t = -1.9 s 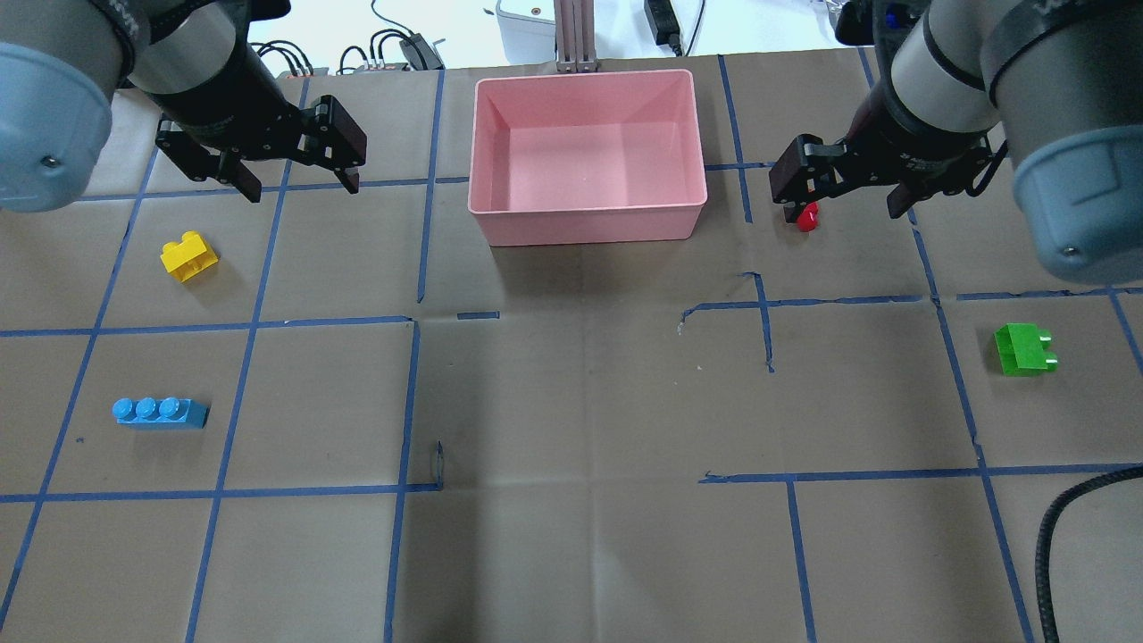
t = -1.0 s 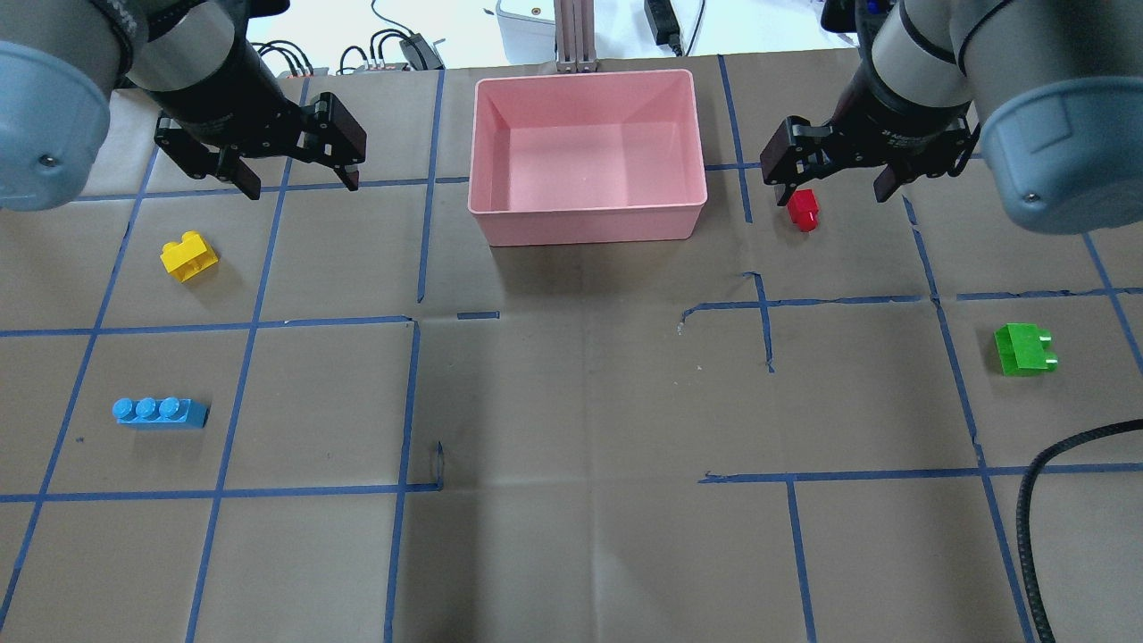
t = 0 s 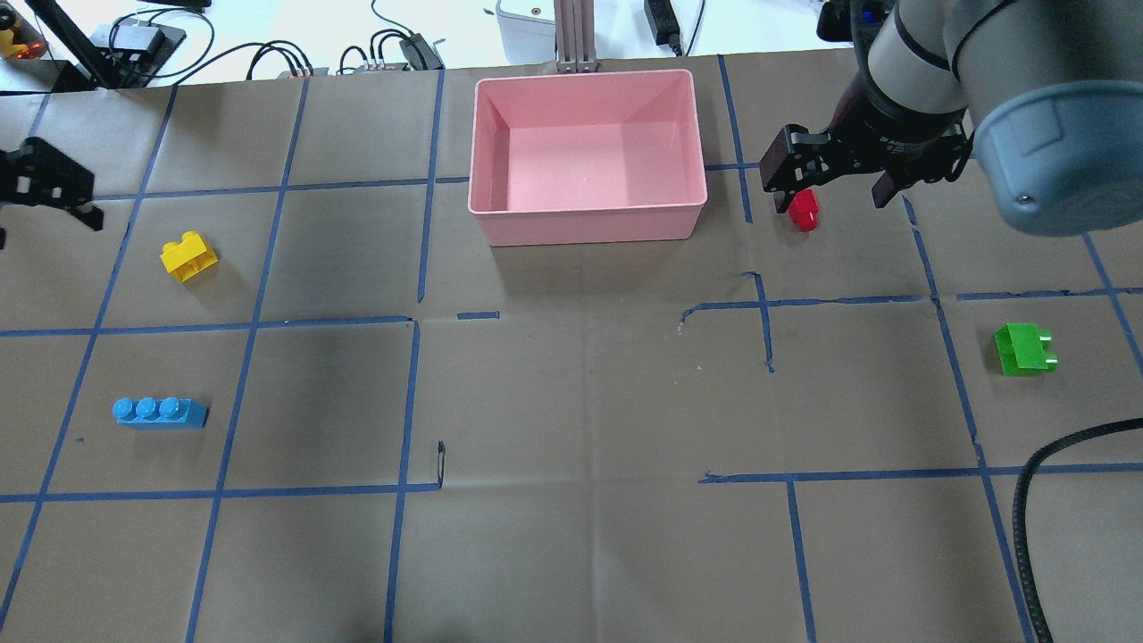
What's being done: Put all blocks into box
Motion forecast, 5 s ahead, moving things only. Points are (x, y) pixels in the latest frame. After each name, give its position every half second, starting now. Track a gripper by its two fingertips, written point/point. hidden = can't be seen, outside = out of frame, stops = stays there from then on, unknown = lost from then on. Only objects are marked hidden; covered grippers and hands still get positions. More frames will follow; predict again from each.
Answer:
robot's left gripper: (15, 243)/(104, 225) outside/(18, 306) outside/(23, 355) (13, 310)/(10, 382) (67, 328)/(49, 401) (120, 347)/(106, 414) (158, 354)/(147, 417) (169, 372)/(159, 433) (168, 382)/(158, 444) (172, 391)/(164, 442) (169, 401)/(166, 425)
robot's right gripper: (782, 204)/(872, 200) (782, 201)/(873, 197) (785, 197)/(875, 192) (861, 192)/(950, 181) (1030, 244)/(1114, 240) (1027, 295)/(1104, 301) (1012, 310)/(1081, 318) (1008, 332)/(1075, 340) (1005, 343)/(1071, 350) (1003, 353)/(1064, 359) (1010, 355)/(1056, 360)

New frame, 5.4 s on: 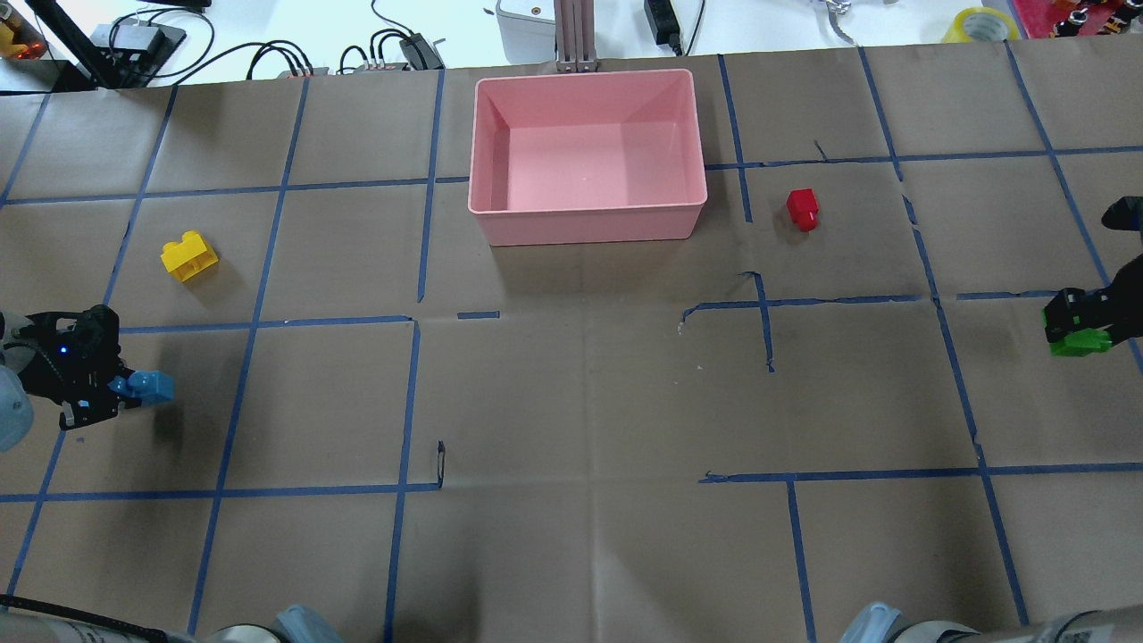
blue block: (129, 388) (84, 316) (82, 225) (173, 150) (310, 82) (395, 79) (465, 100) (526, 121) (537, 156) (534, 173) (534, 173)
green block: (1077, 329) (1101, 240) (946, 160) (730, 93) (624, 87) (581, 129) (573, 141) (573, 141) (579, 138) stops
robot's left gripper: (137, 380)/(136, 403) (86, 309)/(93, 329) (83, 216)/(102, 226) (171, 145)/(195, 143) (306, 68)/(330, 64) (389, 74)/(414, 71) (454, 96)/(478, 93) (515, 119)/(538, 116) (519, 109)/(562, 103) (437, 71)/(500, 59) (285, 71)/(351, 59)
robot's right gripper: (1053, 335)/(1104, 339) (1075, 252)/(1134, 250) (914, 158)/(970, 157) (693, 88)/(740, 92) (589, 92)/(632, 100) (574, 63)/(633, 72) (628, 55)/(693, 60) (774, 69)/(842, 63) (824, 136)/(891, 124) (797, 182)/(859, 176) (769, 202)/(827, 199)

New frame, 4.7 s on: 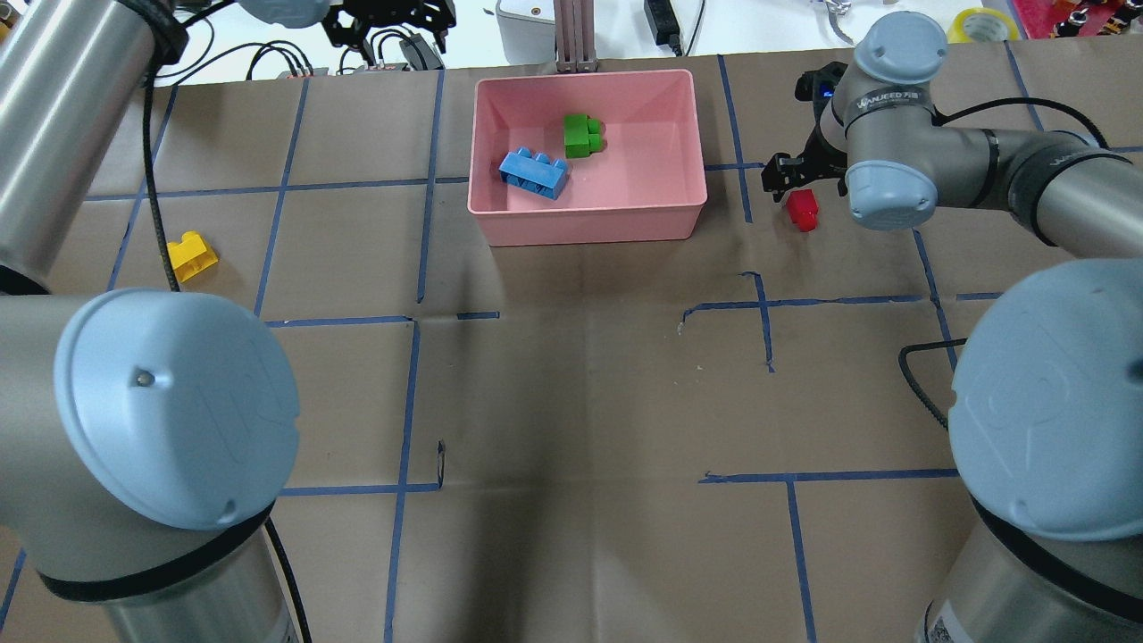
red block: (804, 209) (804, 209) (804, 209) (818, 200) (830, 159) (714, 97) (577, 39) (584, 94) (598, 118) (623, 128) (625, 129)
yellow block: (189, 257) (189, 257) (189, 257) (189, 257) (189, 257) (189, 257) (189, 257) (192, 259) (189, 259) (161, 239) (139, 168)
robot's left gripper: (372, 62)/(436, 51) (224, 85)/(290, 74) (115, 133)/(177, 139) (98, 175)/(125, 212) (133, 207)/(147, 247) (159, 222)/(177, 261) (170, 231)/(190, 270) (183, 242)/(201, 278) (186, 250)/(199, 274) (159, 230)/(173, 256) (121, 156)/(147, 181)
robot's right gripper: (781, 193)/(841, 189) (767, 206)/(825, 203) (780, 213)/(822, 210) (803, 207)/(826, 205) (819, 167)/(845, 166) (681, 81)/(707, 83) (561, 33)/(584, 36) (537, 40)/(590, 45) (540, 48)/(602, 53) (640, 59)/(712, 54) (745, 113)/(829, 102)

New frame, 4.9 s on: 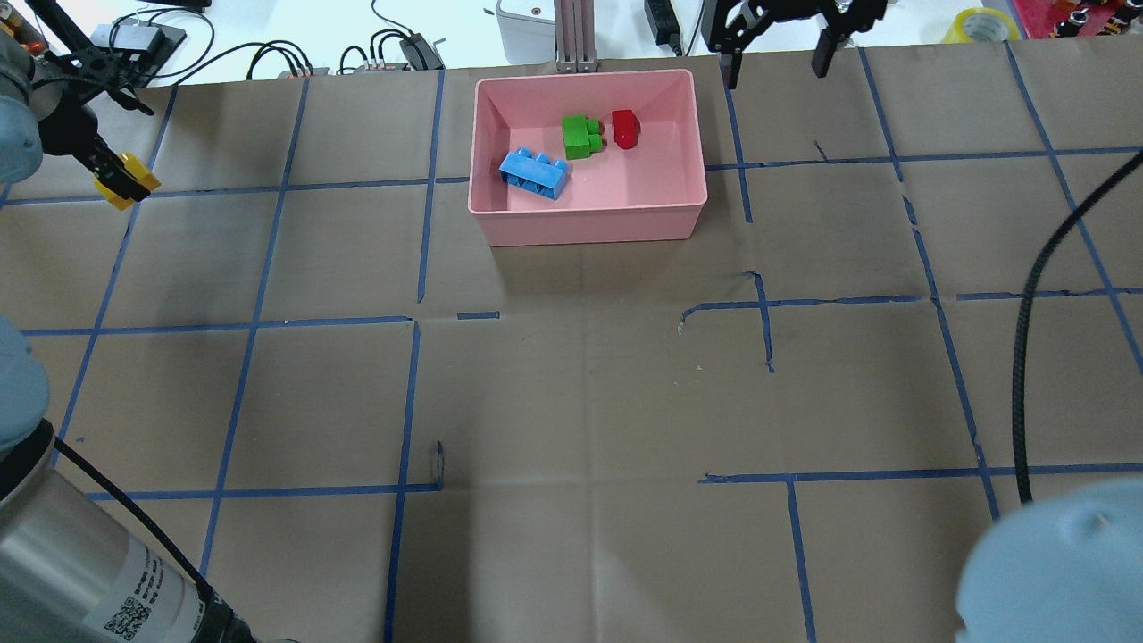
yellow block: (125, 180) (188, 122) (354, 87) (498, 113) (543, 143) stops
robot's left gripper: (121, 171)/(145, 197) (180, 115)/(215, 130) (342, 87)/(382, 83) (488, 115)/(527, 106) (521, 139)/(558, 130) (484, 113)/(546, 100) (373, 101)/(447, 96) (284, 149)/(365, 148) (264, 184)/(348, 185) stops
robot's right gripper: (730, 87)/(813, 77) (752, 192)/(843, 179) (765, 203)/(858, 190) (772, 207)/(868, 194) (773, 198)/(868, 187) (774, 195)/(868, 185) (779, 183)/(873, 173) stops

